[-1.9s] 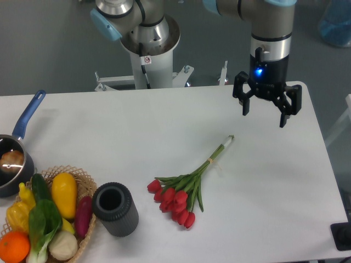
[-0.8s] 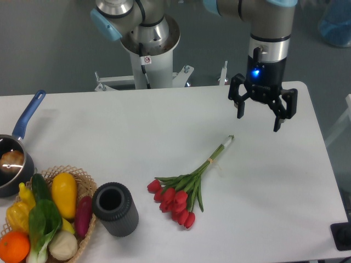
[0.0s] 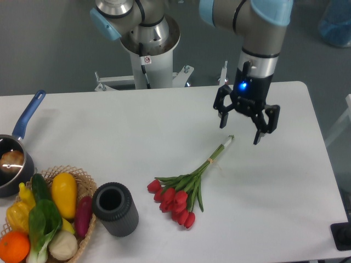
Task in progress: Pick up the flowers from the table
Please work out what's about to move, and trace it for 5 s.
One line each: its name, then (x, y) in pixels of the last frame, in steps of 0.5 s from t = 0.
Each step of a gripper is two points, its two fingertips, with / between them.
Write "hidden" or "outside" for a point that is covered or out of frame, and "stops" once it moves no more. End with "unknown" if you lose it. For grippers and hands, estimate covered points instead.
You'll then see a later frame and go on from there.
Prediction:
gripper: (255, 140)/(224, 126) (236, 157)/(207, 141) (228, 170)/(201, 153) (215, 180)/(190, 162) (209, 184)/(185, 166) (206, 189)/(182, 170) (204, 190)/(181, 172) (202, 192)/(179, 174) (201, 193)/(178, 174) (197, 191)/(181, 177) (194, 189)/(183, 180)

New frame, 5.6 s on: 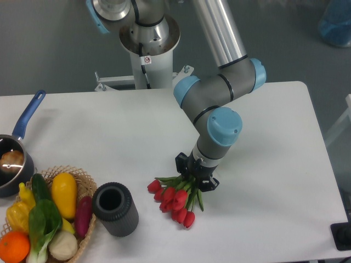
bunch of red tulips: (186, 188) (187, 187) (188, 186) (187, 186) (188, 185) (189, 187) (191, 190) (202, 184) (206, 177) (208, 174) (209, 172)
gripper: (193, 189)/(184, 181) (194, 189)/(184, 181) (198, 186)/(188, 178) (199, 184)/(189, 177) (199, 183)/(191, 177) (202, 183)/(193, 176) (208, 182)/(197, 175) (220, 178)/(207, 171) (227, 169)/(214, 162) (228, 167)/(214, 161) (231, 164)/(217, 157)

